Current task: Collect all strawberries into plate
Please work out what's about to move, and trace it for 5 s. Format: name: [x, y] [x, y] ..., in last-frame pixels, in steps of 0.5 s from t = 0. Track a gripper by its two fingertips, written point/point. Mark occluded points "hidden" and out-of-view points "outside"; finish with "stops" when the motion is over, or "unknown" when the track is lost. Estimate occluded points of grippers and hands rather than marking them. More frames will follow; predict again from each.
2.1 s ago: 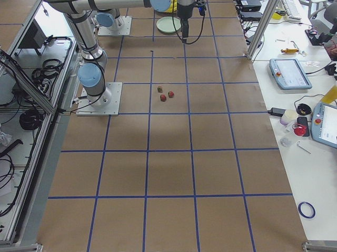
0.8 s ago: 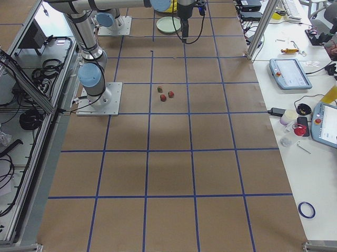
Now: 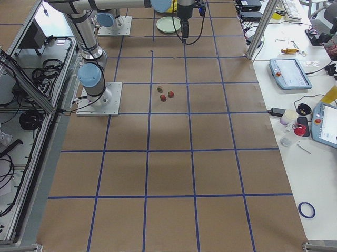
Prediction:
dark greenish strawberry: [160, 89] [160, 89] [160, 89] [160, 89] [160, 89] [161, 89] [168, 75] [172, 59] [168, 56] [163, 54] [161, 52]
robot's right gripper: [183, 33]/[184, 43] [184, 42]/[185, 52] [175, 68]/[176, 78] [163, 78]/[162, 88] [160, 82]/[160, 92] [161, 87]/[161, 91] [170, 77]/[170, 81] [172, 52]/[172, 55] [164, 48]/[163, 51] [161, 48]/[161, 55] [176, 55]/[174, 64]

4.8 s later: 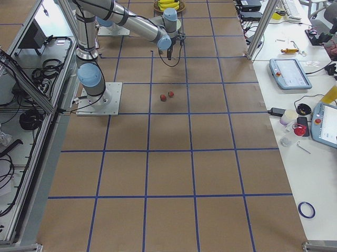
red strawberry: [171, 94] [171, 94] [171, 94] [171, 94] [171, 94] [176, 85] [179, 67] [177, 54] [176, 53] [174, 52] hidden
robot's right gripper: [171, 50]/[169, 59] [179, 66]/[179, 76] [174, 80]/[177, 91] [170, 86]/[173, 96] [169, 91]/[171, 97] [175, 88]/[175, 92] [180, 66]/[180, 69] [178, 51]/[177, 54] [174, 49]/[173, 53] [178, 51]/[176, 59] [181, 69]/[180, 78]

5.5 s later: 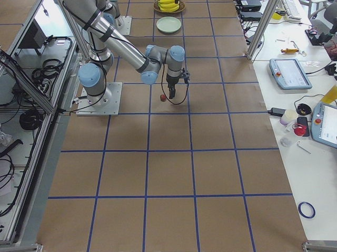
red strawberry: [163, 98] [164, 97] [164, 97] [166, 86] [169, 66] [172, 46] [171, 45] stops
robot's right gripper: [170, 87]/[171, 98] [164, 92]/[166, 102] [162, 96]/[162, 101] [168, 90]/[168, 94] [178, 64]/[177, 68] [173, 45]/[172, 48] [168, 43]/[167, 46] [169, 39]/[167, 46] [178, 42]/[177, 51] [179, 48]/[181, 59] [183, 39]/[185, 49]

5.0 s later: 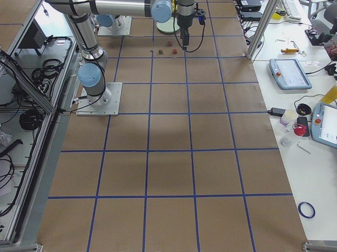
red strawberry: [170, 44] [170, 44] [170, 44] [170, 44] [171, 43] [171, 38] [170, 30] [170, 24] [172, 22] hidden hidden
robot's left gripper: outside/[175, 5] [179, 10]/[178, 17] [176, 29]/[175, 37] [170, 37]/[169, 45] [169, 42]/[168, 45] [173, 32]/[173, 35] [171, 21]/[170, 23] [169, 19]/[168, 24] [175, 24]/[175, 31] [175, 40]/[175, 47] [174, 47]/[174, 53]

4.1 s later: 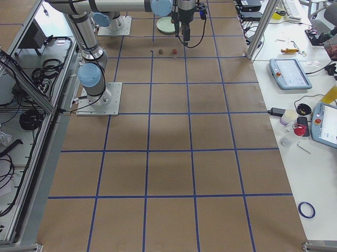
dark greenish strawberry: [161, 52] [161, 52] [161, 52] [161, 52] [161, 52] [161, 52] [161, 52] [161, 52] [161, 52] [162, 48] [164, 39]
red strawberry: [174, 51] [174, 51] [174, 51] [173, 38] [172, 26] [167, 24] [161, 23] hidden hidden hidden hidden
robot's left gripper: [176, 28]/[176, 36] [174, 43]/[175, 50] [174, 49]/[174, 53] [175, 42]/[175, 45] [172, 24]/[172, 27] [167, 20]/[166, 24] [171, 23]/[170, 31] [165, 35]/[165, 44] [162, 45]/[162, 53] [162, 49]/[161, 53] [166, 36]/[166, 39]

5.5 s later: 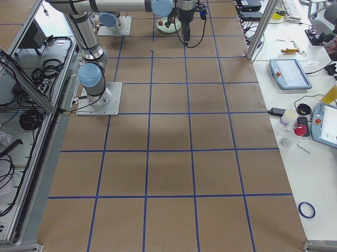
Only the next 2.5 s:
robot's left gripper: [167, 24]/[167, 27] [169, 17]/[168, 24] outside/[178, 5] outside outside outside

